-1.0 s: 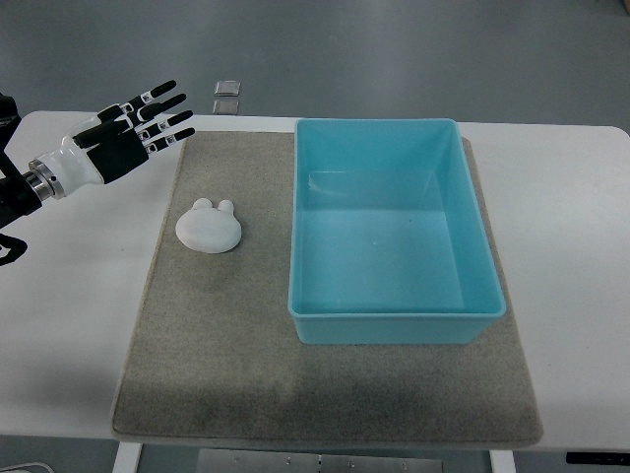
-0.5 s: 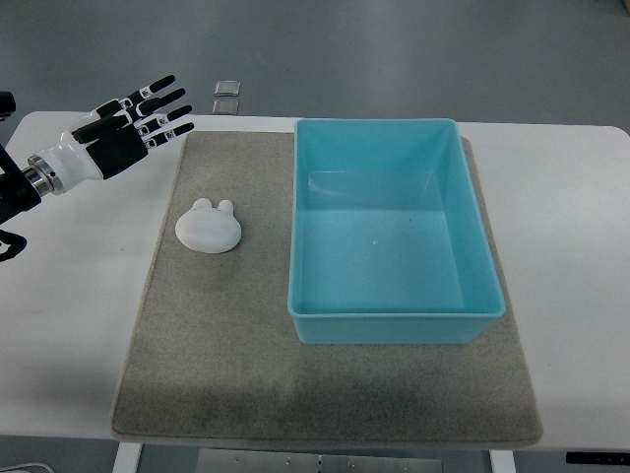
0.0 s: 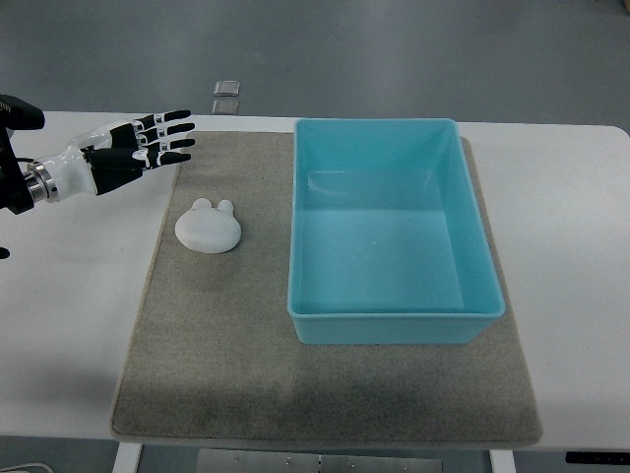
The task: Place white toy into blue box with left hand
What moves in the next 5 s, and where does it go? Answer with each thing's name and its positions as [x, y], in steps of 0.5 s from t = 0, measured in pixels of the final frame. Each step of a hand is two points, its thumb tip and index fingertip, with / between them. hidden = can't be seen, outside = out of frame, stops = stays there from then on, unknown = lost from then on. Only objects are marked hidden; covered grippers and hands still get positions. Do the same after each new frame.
white bunny-shaped toy: [209, 228] [209, 228] [209, 228] [209, 228] [207, 229] [198, 204] [193, 135] [271, 98] [341, 165] [357, 184] [362, 203]
black and white robot hand: [189, 157]/[189, 113] [175, 197]/[194, 130] [167, 222]/[198, 144] [185, 247]/[223, 176] [200, 257]/[235, 208] [200, 218]/[217, 189] [195, 147]/[212, 118] [273, 113]/[295, 81] [341, 178]/[363, 150] [351, 203]/[386, 174] [334, 183]/[364, 130]

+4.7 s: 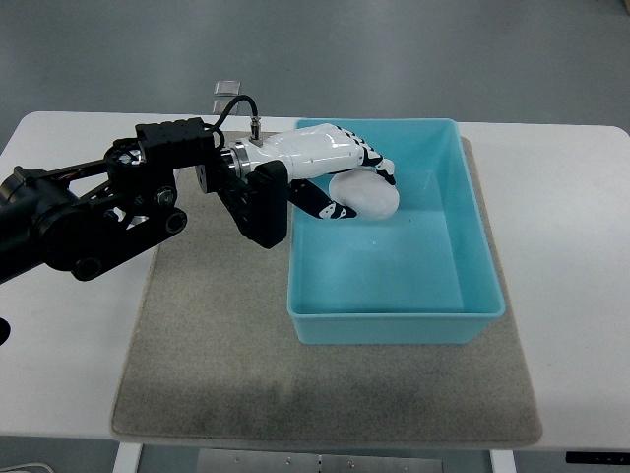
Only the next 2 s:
white bunny-shaped toy: [364, 192] [361, 210] [358, 225] stops
black and white robot hand: [355, 214]/[395, 183] [320, 161]/[343, 93] [268, 112]/[277, 21] [181, 88]/[189, 40] [148, 90]/[160, 70]

